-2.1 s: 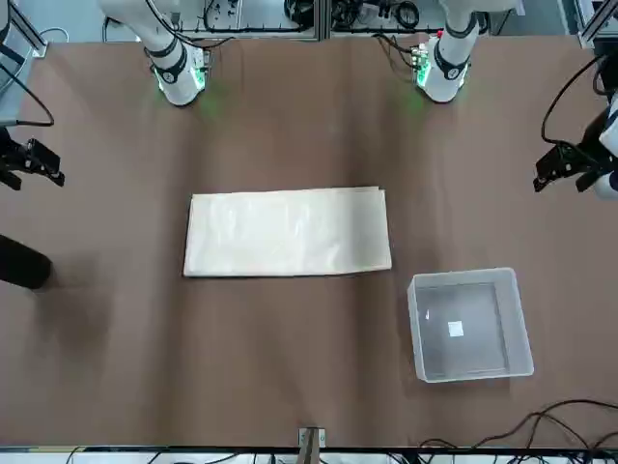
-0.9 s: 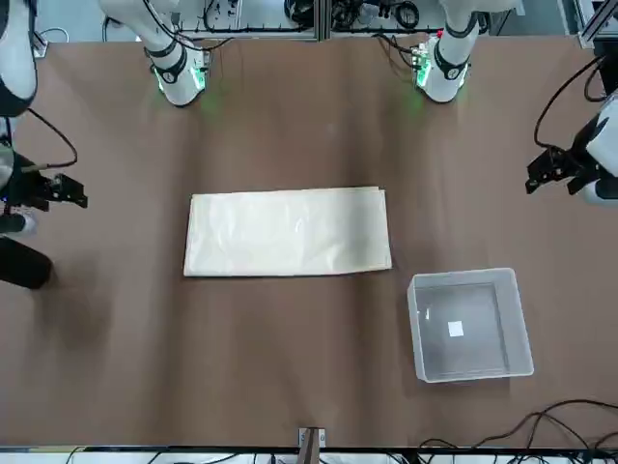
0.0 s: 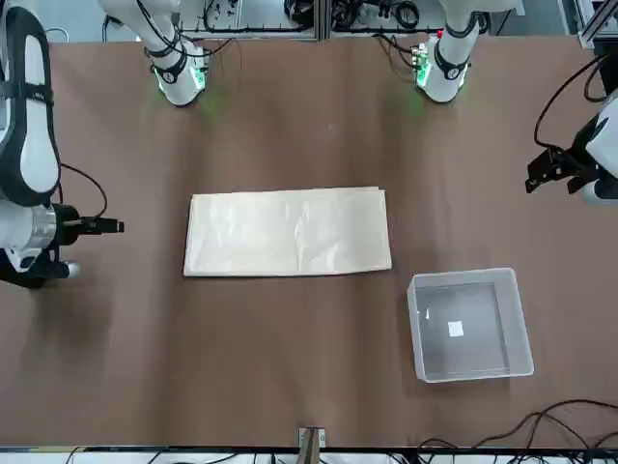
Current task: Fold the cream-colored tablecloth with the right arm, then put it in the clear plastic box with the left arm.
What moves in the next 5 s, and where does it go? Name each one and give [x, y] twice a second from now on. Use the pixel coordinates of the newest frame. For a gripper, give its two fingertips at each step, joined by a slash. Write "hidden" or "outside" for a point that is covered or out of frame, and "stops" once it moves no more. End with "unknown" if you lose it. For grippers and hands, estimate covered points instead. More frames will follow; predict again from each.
left gripper: [124, 230]/[124, 224] [141, 231]/[141, 225] [152, 232]/[152, 227] [164, 231]/[164, 227] [174, 231]/[174, 227] [182, 234]/[183, 228] [190, 236]/[192, 229] [198, 242]/[200, 236] stops

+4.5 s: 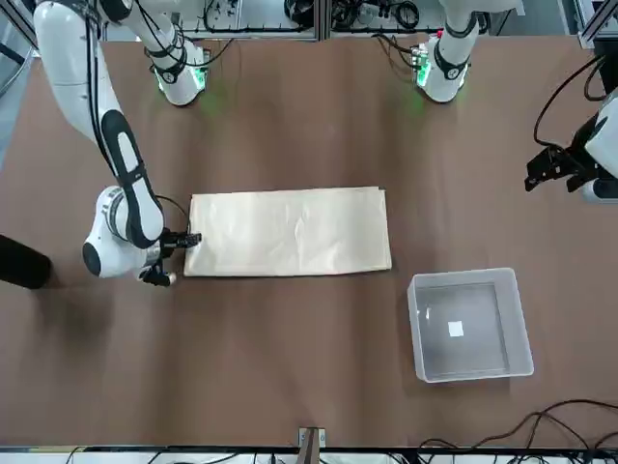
cream-colored tablecloth: [288, 233] [288, 233] [288, 233] [288, 233] [289, 234] [286, 233] [284, 230] [286, 226] [290, 224] [295, 221] [304, 220]
left gripper: [200, 242]/[202, 237] [198, 240]/[200, 236] [198, 239]/[199, 235] [197, 239]/[198, 235] [196, 238]/[197, 234] [194, 232]/[195, 228] [196, 218]/[197, 214] [205, 205]/[206, 201] [221, 196]/[222, 193] [236, 188]/[237, 184] [255, 181]/[256, 177]

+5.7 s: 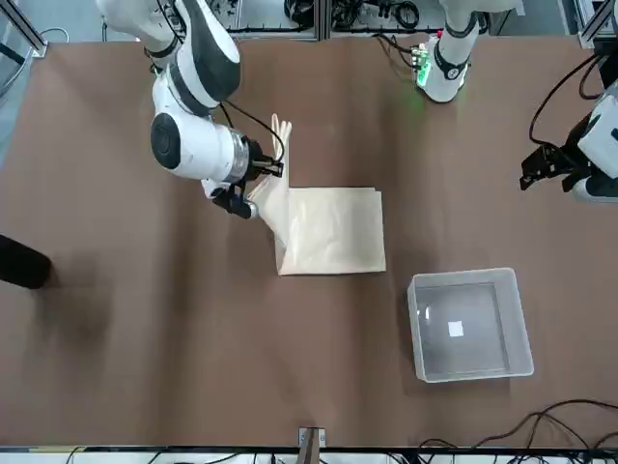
cream-colored tablecloth: [317, 218] [323, 221] [326, 223] [327, 224] [328, 225] [329, 226] [329, 226] stops
left gripper: [283, 170]/[284, 166] [300, 179]/[301, 175] [313, 183]/[314, 179] [323, 184]/[323, 180] [323, 190]/[324, 186] [324, 196]/[325, 192] [324, 202]/[325, 198] [323, 207]/[324, 203] [326, 207]/[327, 203] [333, 203]/[334, 198] [341, 206]/[344, 200]

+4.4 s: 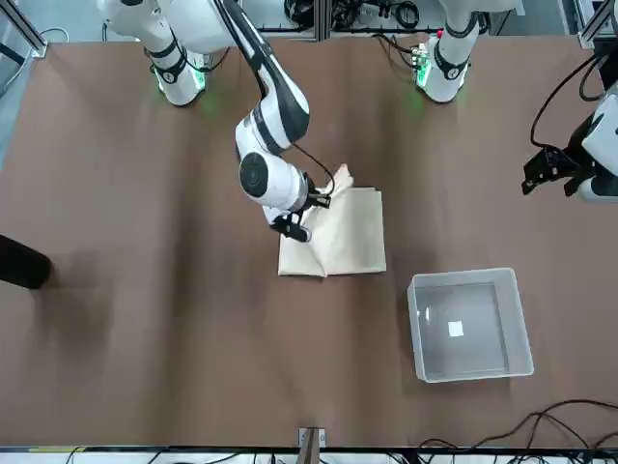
left gripper: [330, 203]/[331, 199] [341, 204]/[343, 199] [338, 214]/[342, 207] [329, 226]/[333, 220] [322, 234]/[327, 229] [297, 255]/[301, 250] [242, 296]/[247, 289] [186, 296]/[191, 286] [121, 277]/[126, 267] [60, 239]/[64, 230] [59, 229]/[63, 220]
right gripper: [524, 194]/[522, 184] [524, 194]/[522, 184] [523, 194]/[521, 184] [514, 193]/[512, 182] [492, 190]/[490, 180] [470, 189]/[468, 179] [449, 191]/[447, 183] [412, 200]/[410, 191] [387, 215]/[385, 208] [374, 234]/[371, 226] [373, 242]/[369, 235]

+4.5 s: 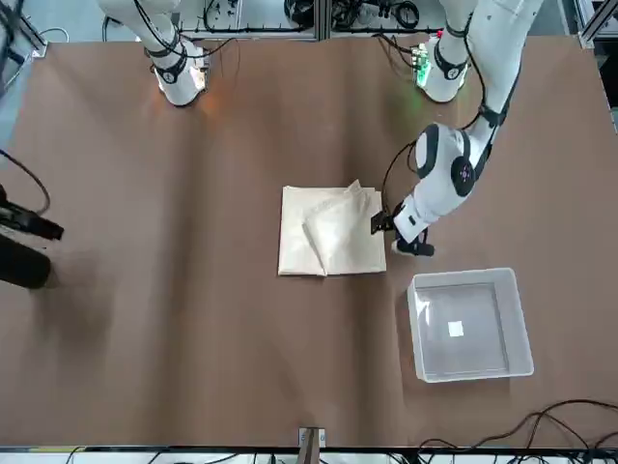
cream-colored tablecloth: [331, 230] [331, 230] [331, 230] [331, 231] [332, 233] [333, 236] [340, 237] [338, 234] [326, 233] [319, 232] [318, 232]
left gripper: [60, 239]/[64, 230] [59, 229]/[63, 220] [58, 219]/[61, 209] [58, 211]/[61, 201] [60, 206]/[63, 195] [61, 206]/[64, 195] [63, 208]/[67, 197] stops
right gripper: [374, 234]/[371, 226] [373, 242]/[369, 235] [371, 250]/[367, 244] [371, 256]/[367, 251] [372, 259]/[369, 255] [373, 262]/[371, 258] [375, 253]/[373, 249] [363, 239]/[361, 235] [337, 225]/[334, 222] [315, 224]/[312, 220] [304, 235]/[301, 231]

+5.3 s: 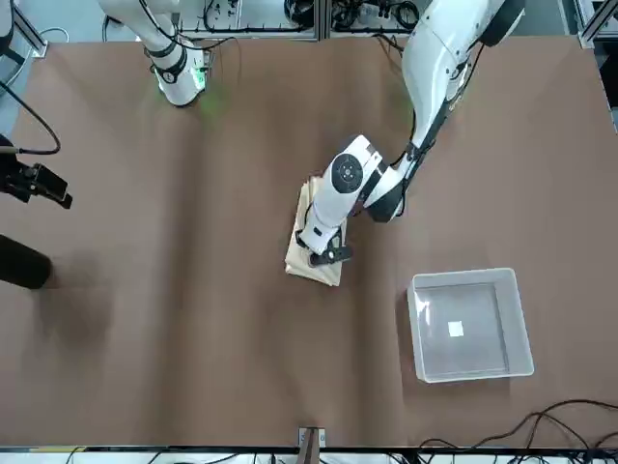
cream-colored tablecloth: [318, 232] [318, 234] [318, 235] [318, 235] [318, 235] [318, 235] [318, 235] [317, 234] [317, 234] [318, 234] [338, 239]
left gripper: [69, 209]/[71, 198] [69, 209]/[73, 198] [69, 208]/[73, 197] [68, 205]/[71, 195] [67, 204]/[71, 193] [66, 203]/[70, 192] [63, 201]/[67, 190] [61, 201]/[65, 190] stops
right gripper: [300, 245]/[297, 241] [299, 247]/[293, 240] [307, 250]/[300, 241] [330, 255]/[324, 248] [342, 257]/[337, 251] [337, 254]/[331, 248] [329, 249]/[323, 242] [327, 247]/[322, 242] [325, 245]/[322, 241] [325, 245]/[323, 241] [345, 246]/[343, 242]

